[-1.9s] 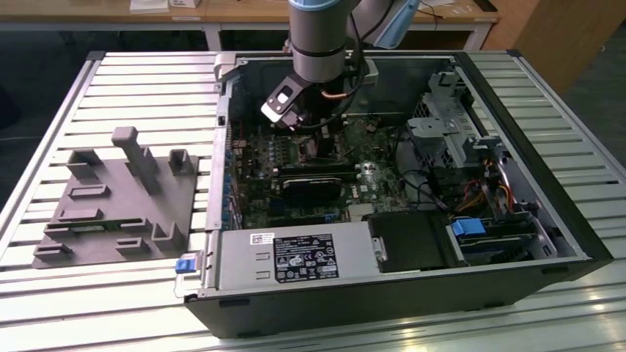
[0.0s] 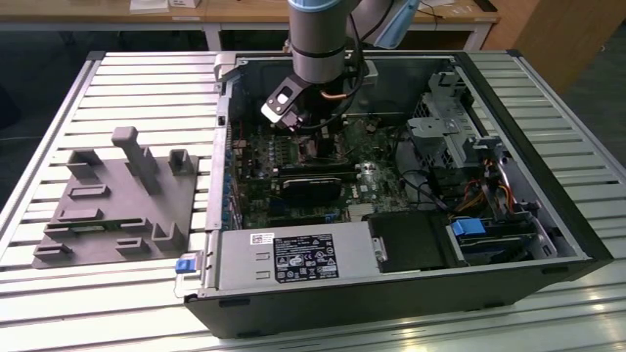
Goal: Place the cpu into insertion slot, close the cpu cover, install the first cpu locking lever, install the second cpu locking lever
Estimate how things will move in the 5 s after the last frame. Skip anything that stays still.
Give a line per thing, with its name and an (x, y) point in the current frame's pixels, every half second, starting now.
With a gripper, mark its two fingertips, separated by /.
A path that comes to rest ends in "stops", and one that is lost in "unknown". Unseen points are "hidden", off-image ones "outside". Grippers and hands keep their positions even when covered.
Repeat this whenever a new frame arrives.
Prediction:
gripper: (322, 165)/(318, 145) (322, 161)/(318, 141) (323, 158)/(320, 143) (322, 154)/(321, 147) (322, 151)/(322, 150) (322, 150)/(322, 149) (322, 149)/(322, 149) (322, 148)/(322, 148) (322, 147)/(322, 146) (323, 144)/(323, 144) (323, 139)/(323, 139)

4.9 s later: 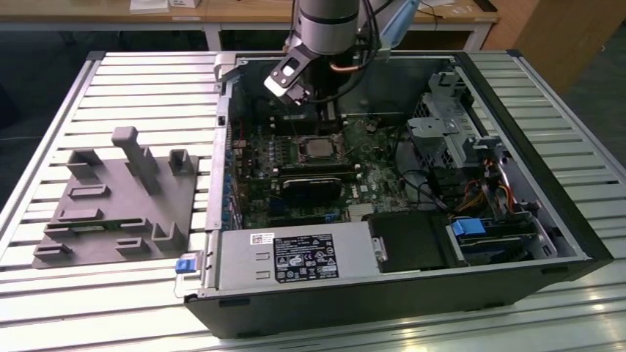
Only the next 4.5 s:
gripper: (323, 140)/(323, 140) (324, 135)/(324, 134) (324, 135)/(324, 135) (325, 138)/(325, 138) (333, 138)/(333, 137) (335, 136)/(335, 136) (342, 135)/(342, 135) (351, 135)/(351, 135) (356, 133)/(356, 132) (361, 131)/(361, 131)

